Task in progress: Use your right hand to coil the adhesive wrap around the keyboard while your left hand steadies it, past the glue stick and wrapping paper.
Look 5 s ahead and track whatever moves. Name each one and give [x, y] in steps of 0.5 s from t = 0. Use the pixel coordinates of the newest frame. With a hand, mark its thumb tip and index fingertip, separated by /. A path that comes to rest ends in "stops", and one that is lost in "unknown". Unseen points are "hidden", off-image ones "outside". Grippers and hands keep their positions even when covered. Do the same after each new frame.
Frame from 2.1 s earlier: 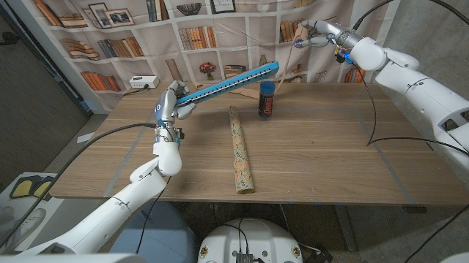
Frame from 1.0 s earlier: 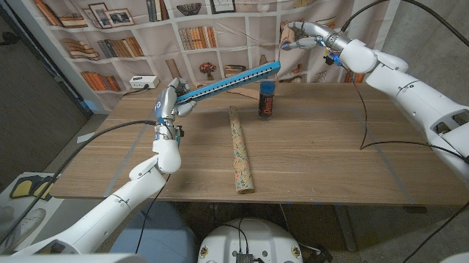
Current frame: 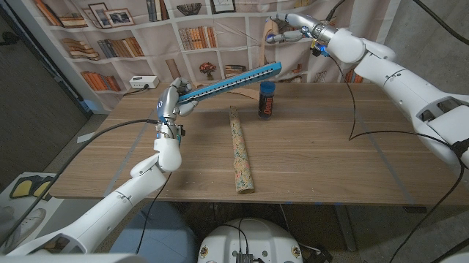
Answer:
blue toy keyboard: [230, 84] [230, 84] [230, 85] [229, 86] [228, 86] [227, 86] [224, 84] [222, 82] [219, 81] [215, 79] [209, 75]
tan adhesive wrap: [262, 64] [256, 61] [251, 61] [244, 60] [239, 59] [236, 57] [234, 56] [235, 56] [237, 59] [236, 65] [234, 73]
left hand: [197, 102]/[191, 88] [197, 104]/[191, 88] [197, 104]/[191, 90] [197, 105]/[191, 91] [196, 104]/[190, 91] [195, 104]/[189, 90] [193, 103]/[186, 89] [191, 102]/[184, 88] [189, 101]/[181, 87] [184, 99]/[176, 86] [179, 97]/[170, 84]
right hand: [267, 39]/[270, 18] [262, 38]/[263, 15] [256, 39]/[257, 15] [250, 43]/[249, 19] [246, 47]/[242, 23] [243, 50]/[238, 26] [244, 54]/[237, 29] [247, 57]/[240, 31] [250, 61]/[243, 36] [254, 66]/[247, 44] [255, 76]/[251, 57]

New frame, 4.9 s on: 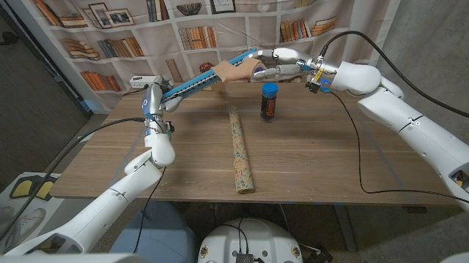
blue toy keyboard: [210, 76] [206, 71] [202, 66] [201, 59] [202, 58] [209, 58] [217, 57] [225, 59] [232, 66] [239, 75] [245, 83]
tan adhesive wrap: [235, 72] [231, 74] [227, 76] [225, 72] [224, 72] [227, 72] [230, 73] [234, 75] [238, 79] [242, 85] [245, 91]
left hand: [180, 98]/[171, 85] [175, 95]/[165, 81] [171, 91]/[160, 77] [169, 88]/[158, 74] [171, 89]/[159, 75] [177, 89]/[166, 75] [184, 90]/[173, 75] [190, 91]/[179, 76] [195, 96]/[186, 79] [201, 99]/[193, 82] [206, 104]/[199, 85]
right hand: [254, 75]/[251, 55] [257, 82]/[254, 65] [259, 93]/[257, 77] [259, 102]/[260, 88] [257, 110]/[259, 96] [261, 111]/[264, 98] [266, 112]/[268, 100] [271, 110]/[273, 99] [277, 104]/[277, 94] [279, 101]/[280, 91] [281, 98]/[281, 88]

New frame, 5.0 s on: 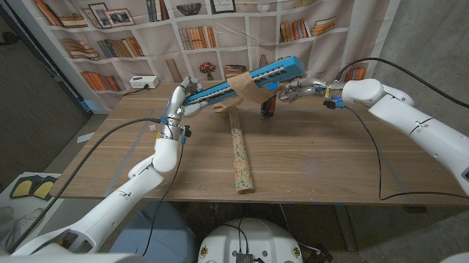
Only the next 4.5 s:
blue toy keyboard: [245, 83] [249, 86] [254, 90] [257, 94] [256, 96] [256, 102] [257, 108] [256, 105] [255, 105] [252, 103]
tan adhesive wrap: [245, 91] [248, 93] [251, 95] [254, 98] [255, 99] [259, 102] [260, 104] [260, 102] [260, 101] [256, 100]
left hand: [206, 104]/[199, 85] [209, 106]/[202, 88] [212, 110]/[207, 91] [215, 112]/[210, 94] [215, 113]/[211, 95] [215, 114]/[213, 94] [216, 116]/[214, 96] [215, 118]/[213, 98] stops
right hand: [281, 98]/[281, 88] [284, 94]/[283, 85] [287, 90]/[286, 80] [288, 86]/[288, 76] [287, 83]/[288, 73] [284, 83]/[287, 72] [281, 83]/[284, 70] [280, 83]/[281, 69] [279, 82]/[280, 69] [277, 81]/[277, 67]

